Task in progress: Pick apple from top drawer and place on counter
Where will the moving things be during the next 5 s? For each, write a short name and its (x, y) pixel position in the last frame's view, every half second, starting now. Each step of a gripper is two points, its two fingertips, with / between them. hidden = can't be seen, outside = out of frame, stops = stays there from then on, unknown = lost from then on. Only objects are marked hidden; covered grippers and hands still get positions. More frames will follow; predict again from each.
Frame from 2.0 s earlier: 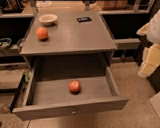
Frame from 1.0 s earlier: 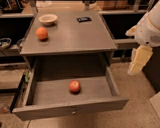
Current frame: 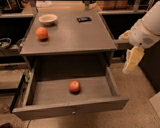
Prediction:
robot gripper: (125, 72)/(119, 38) (121, 75)/(114, 40) (115, 77)/(106, 42) (110, 81)/(101, 46) (108, 83)/(99, 48) (105, 84)/(98, 50) (100, 83)/(96, 50) (94, 80)/(90, 47) (89, 78)/(84, 46) (87, 83)/(82, 51) (82, 89)/(78, 57)

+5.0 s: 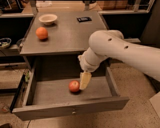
robot gripper: (82, 89)/(78, 57) (79, 92)/(77, 63) (78, 93)/(76, 64) (75, 95)/(73, 68) (75, 95)/(73, 68) (74, 96)/(73, 70) (74, 97)/(72, 72) (74, 97)/(72, 72) (74, 98)/(72, 73) (74, 99)/(72, 74) (72, 96)/(71, 79)

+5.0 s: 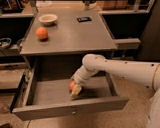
red apple: (74, 86) (74, 86) (74, 87) (75, 86) (76, 82) (78, 78) (79, 75) (82, 70) (84, 64) (87, 55) (89, 51)
robot gripper: (72, 96)/(71, 79) (72, 94)/(71, 80) (72, 95)/(71, 80) (73, 93)/(72, 79) (74, 90)/(74, 77) (76, 86)/(75, 72) (77, 83)/(76, 70) (80, 78)/(79, 64) (82, 73)/(81, 58) (84, 64)/(84, 49) (87, 60)/(86, 45)

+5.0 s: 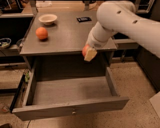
red apple: (89, 51) (92, 38) (91, 38) (89, 37) (88, 36) (85, 35) (83, 35) (81, 36) (80, 36) (80, 37) (79, 37)
robot gripper: (87, 60)/(86, 45) (90, 47)/(89, 31) (89, 46)/(88, 31) (88, 44)/(86, 30) (86, 43)/(84, 29) (84, 42)/(82, 29) (82, 42)/(80, 28) (80, 43)/(78, 29) (79, 44)/(77, 29) (79, 44)/(76, 30) (78, 44)/(75, 30)

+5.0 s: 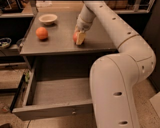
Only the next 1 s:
robot gripper: (78, 44)/(75, 30) (79, 45)/(75, 29) (81, 48)/(75, 25)

